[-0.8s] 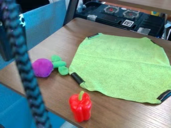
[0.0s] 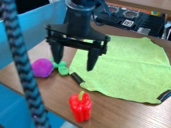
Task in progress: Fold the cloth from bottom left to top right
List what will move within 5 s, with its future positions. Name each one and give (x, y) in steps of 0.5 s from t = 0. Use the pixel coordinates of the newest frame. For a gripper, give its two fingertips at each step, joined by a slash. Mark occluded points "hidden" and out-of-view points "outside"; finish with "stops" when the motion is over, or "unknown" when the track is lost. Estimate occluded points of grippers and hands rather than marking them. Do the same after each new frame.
green cloth: (122, 67) (122, 67) (122, 67) (122, 67) (122, 67) (122, 67) (123, 68) (121, 71) (122, 71) (125, 69) (128, 64)
black robot gripper: (58, 63)/(89, 71) (66, 69)/(92, 69) (74, 74)/(95, 68) (77, 79)/(96, 71) (77, 83)/(95, 77) (74, 82)/(93, 77) (78, 82)/(87, 79) (76, 78)/(80, 77) (76, 64)/(81, 63) (107, 56)/(111, 54) (120, 51)/(123, 49)

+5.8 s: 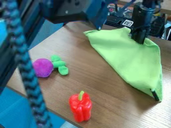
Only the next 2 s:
green cloth: (131, 57) (133, 58) (136, 60) (134, 61) (133, 61)
black robot gripper: (140, 44)/(143, 42) (143, 47)/(147, 45) (147, 50)/(150, 48) (143, 54)/(154, 48) (130, 41)/(146, 34)

